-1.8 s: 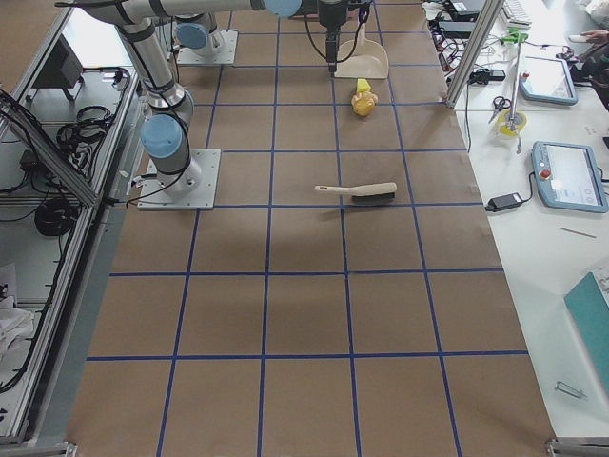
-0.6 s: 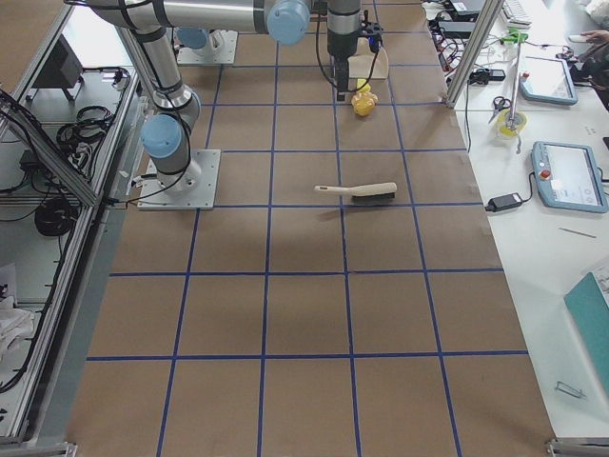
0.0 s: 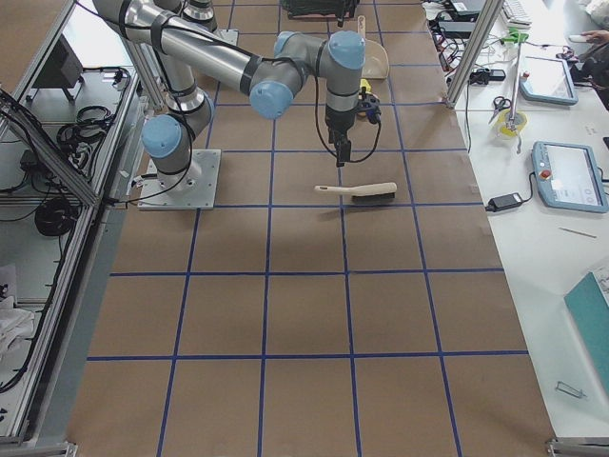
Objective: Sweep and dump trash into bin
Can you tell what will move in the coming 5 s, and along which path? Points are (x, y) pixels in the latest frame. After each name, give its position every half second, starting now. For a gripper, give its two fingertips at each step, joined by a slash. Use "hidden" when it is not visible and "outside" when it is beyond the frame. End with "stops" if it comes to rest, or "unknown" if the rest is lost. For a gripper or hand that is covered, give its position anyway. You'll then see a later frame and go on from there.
cream hand brush with black bristles: (363, 191) (363, 191) (363, 191) (363, 191) (363, 191) (363, 191) (363, 192) (363, 192) (369, 179) (369, 158) (366, 134)
robot's left gripper: (351, 19)/(341, 28) (369, 22)/(351, 26) (370, 23)/(351, 24) (369, 30)/(350, 29) (368, 33)/(350, 32) (369, 34)/(351, 33) (370, 33)/(352, 33) (368, 35)/(352, 35) (365, 35)/(354, 35) stops
robot's right gripper: (333, 143)/(340, 165) (334, 169)/(339, 191) (336, 180)/(340, 203) (335, 180)/(339, 202) (334, 182)/(337, 203) (332, 186)/(335, 203) (330, 187)/(332, 202) (330, 191)/(331, 198) (338, 180)/(338, 186) (341, 148)/(341, 154) (340, 121)/(340, 127)

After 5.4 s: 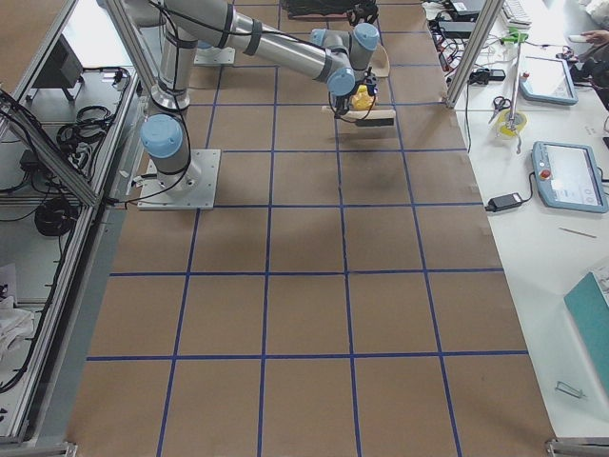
cream hand brush with black bristles: (364, 116) (359, 112) (354, 108) (355, 93) (356, 78) (355, 66) (355, 56) (357, 57) (364, 65) (371, 79) (379, 119)
yellow sponge piece: (363, 87) (363, 87) (363, 86) (366, 72) (368, 61) hidden hidden hidden hidden (364, 49) hidden
small golden croissant: (365, 97) (366, 97) (366, 95) (367, 81) (367, 68) (367, 57) (367, 49) (366, 49) (362, 54) (359, 58) hidden
yellow-orange toy potato: (363, 106) (362, 103) (362, 100) (362, 86) (363, 72) (369, 62) (375, 55) (380, 58) (379, 57) (379, 56) hidden
robot's left gripper: (363, 36)/(356, 35) (363, 35)/(357, 35) (364, 35)/(357, 35) (364, 35)/(357, 35) (363, 35)/(357, 35) (363, 35)/(357, 35) (364, 35)/(357, 34) (364, 35)/(357, 34) (364, 34)/(357, 34) (363, 29)/(356, 29) outside
robot's right gripper: (336, 113)/(337, 118) (331, 107)/(331, 111) (327, 98)/(326, 102) (331, 83)/(330, 87) (328, 68)/(327, 72) (325, 53)/(324, 57) (329, 48)/(327, 53) (330, 49)/(328, 53) (334, 58)/(333, 63) (350, 73)/(349, 78) (354, 111)/(354, 116)

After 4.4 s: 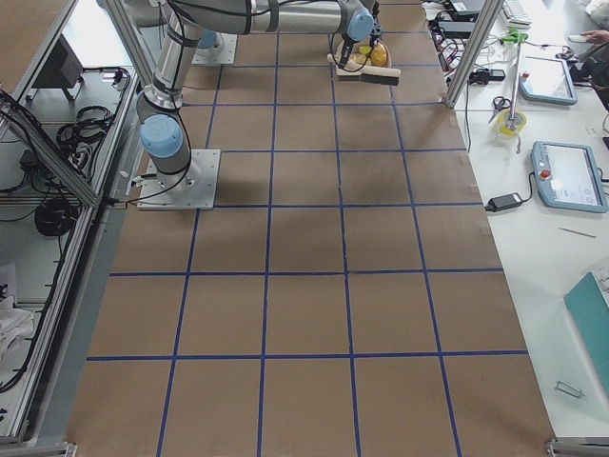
cream hand brush with black bristles: (370, 72) (377, 113) (385, 153) (386, 176) (381, 183) (379, 186) (378, 188) (377, 190) (375, 190) (372, 191) (369, 192)
beige dustpan: (364, 53) hidden hidden hidden hidden hidden hidden hidden (348, 4) (354, 20) (359, 39)
robot's left gripper: (364, 31)/(357, 31) (354, 4)/(347, 4) outside outside outside outside outside outside outside outside (364, 21)/(357, 21)
robot's right gripper: (348, 70)/(347, 74) (354, 103)/(354, 108) (357, 157)/(357, 163) (350, 175)/(350, 181) (348, 180)/(348, 187) (347, 181)/(347, 188) (346, 184)/(346, 191) (344, 186)/(344, 192) (343, 186)/(343, 192) (342, 186)/(343, 193) (345, 180)/(346, 195)

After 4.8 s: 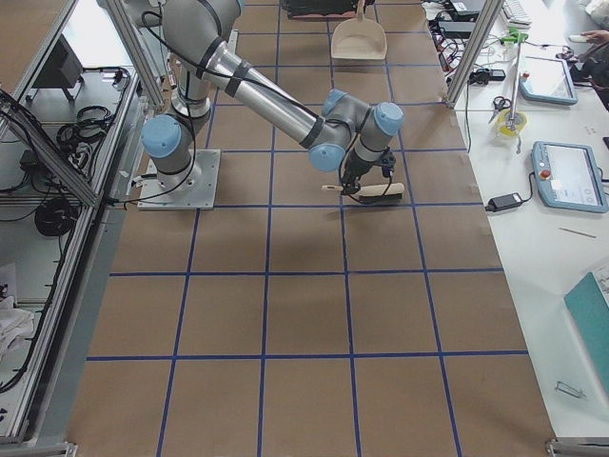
beige dustpan: (359, 36) (360, 44) (361, 52) (362, 56) stops
robot's left gripper: (364, 16)/(357, 15) (364, 28)/(357, 28) (364, 33)/(357, 33) (363, 35)/(357, 35) (365, 37)/(356, 36) (371, 28)/(352, 28) (359, 7)/(340, 9) outside outside outside outside
robot's right gripper: (343, 184)/(344, 195) (352, 165)/(352, 186) (348, 128)/(349, 149) (345, 90)/(349, 108) (342, 82)/(347, 100) (336, 62)/(340, 82) (323, 60)/(326, 81) (320, 68)/(324, 87) stops

